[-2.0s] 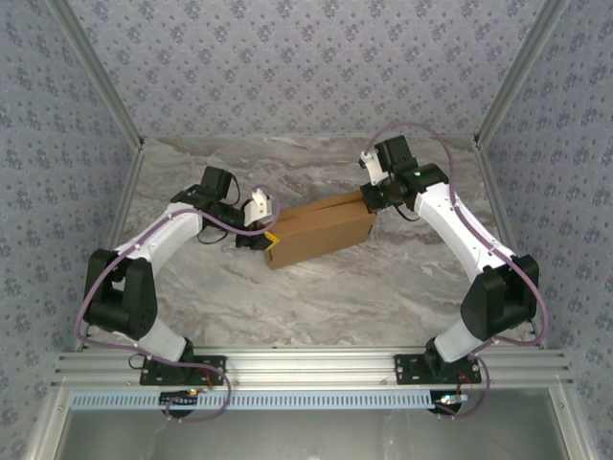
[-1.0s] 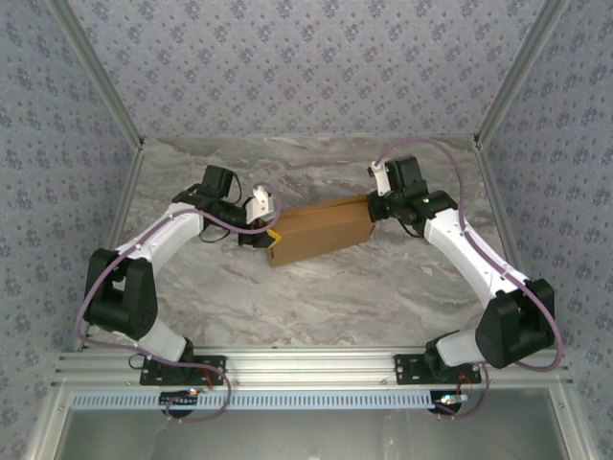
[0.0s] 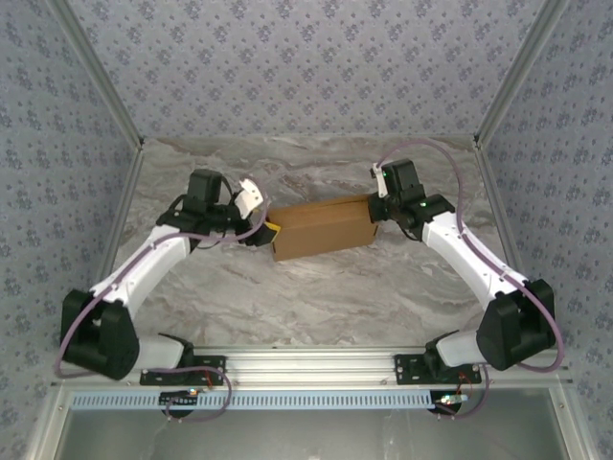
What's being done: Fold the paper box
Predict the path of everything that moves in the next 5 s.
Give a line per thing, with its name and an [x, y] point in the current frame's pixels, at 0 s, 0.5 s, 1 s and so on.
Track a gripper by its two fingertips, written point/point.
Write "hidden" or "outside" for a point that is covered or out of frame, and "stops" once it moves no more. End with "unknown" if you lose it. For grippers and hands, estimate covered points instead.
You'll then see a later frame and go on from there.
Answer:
robot's left gripper: [268, 208]/[279, 228] [260, 216]/[269, 222] [262, 221]/[262, 221] [263, 217]/[263, 217] [266, 214]/[266, 214] [267, 218]/[267, 218] [264, 222]/[270, 222] [254, 230]/[275, 231] [252, 213]/[271, 207] [264, 224]/[278, 219] [265, 223]/[276, 219]

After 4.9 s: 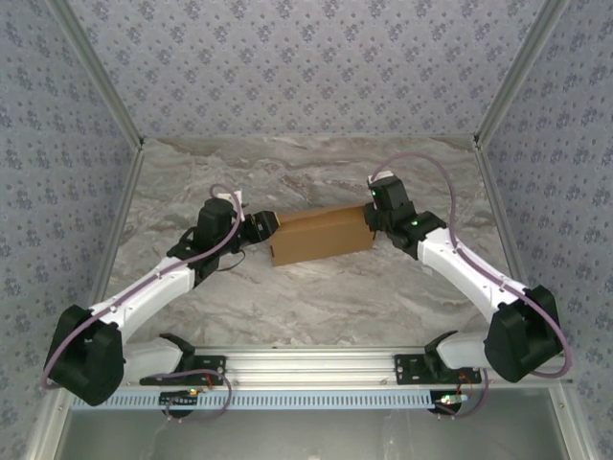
robot's left gripper: [265, 223]/[277, 219] [267, 223]/[279, 219] [267, 223]/[280, 219] [267, 224]/[281, 219] [266, 227]/[282, 222] [263, 228]/[277, 222] [268, 232]/[274, 229] [267, 229]/[276, 224] [269, 229]/[279, 223] [271, 234]/[280, 231] [271, 242]/[281, 241]
robot's right gripper: [373, 209]/[383, 206] [363, 217]/[381, 212] [372, 203]/[396, 198] [375, 202]/[391, 203] [375, 208]/[386, 209] [376, 208]/[386, 209] [375, 210]/[383, 211] [374, 208]/[384, 210] [372, 210]/[384, 213] [375, 222]/[383, 223] [375, 234]/[383, 233]

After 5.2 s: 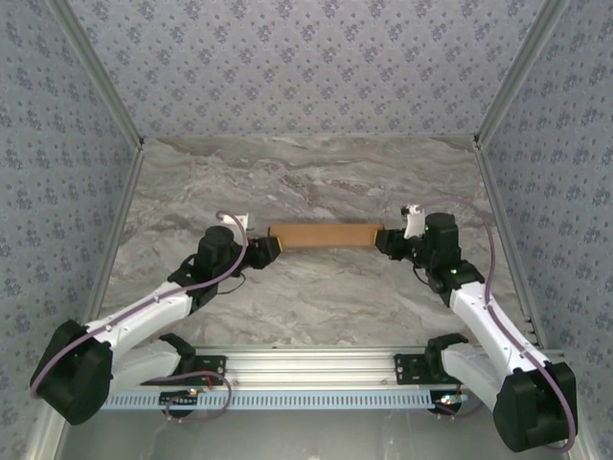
brown cardboard box: [326, 235] [322, 231] [322, 227] [322, 226] [322, 224] [318, 211] [317, 205] stops
robot's left gripper: [270, 242]/[281, 242] [268, 257]/[280, 257] [270, 250]/[288, 251] [258, 240]/[279, 238] [271, 228]/[290, 223] [269, 207]/[285, 200] [251, 192]/[273, 186] [189, 206]/[224, 201] [168, 230]/[202, 224] [174, 223]/[207, 220] [175, 225]/[207, 222]
robot's right gripper: [374, 234]/[382, 234] [367, 250]/[374, 250] [363, 243]/[375, 243] [371, 230]/[392, 228] [360, 221]/[376, 224] [354, 195]/[368, 199] [370, 171]/[393, 172] [399, 200]/[438, 198] [428, 234]/[464, 241] [419, 229]/[454, 234] [408, 226]/[441, 227]

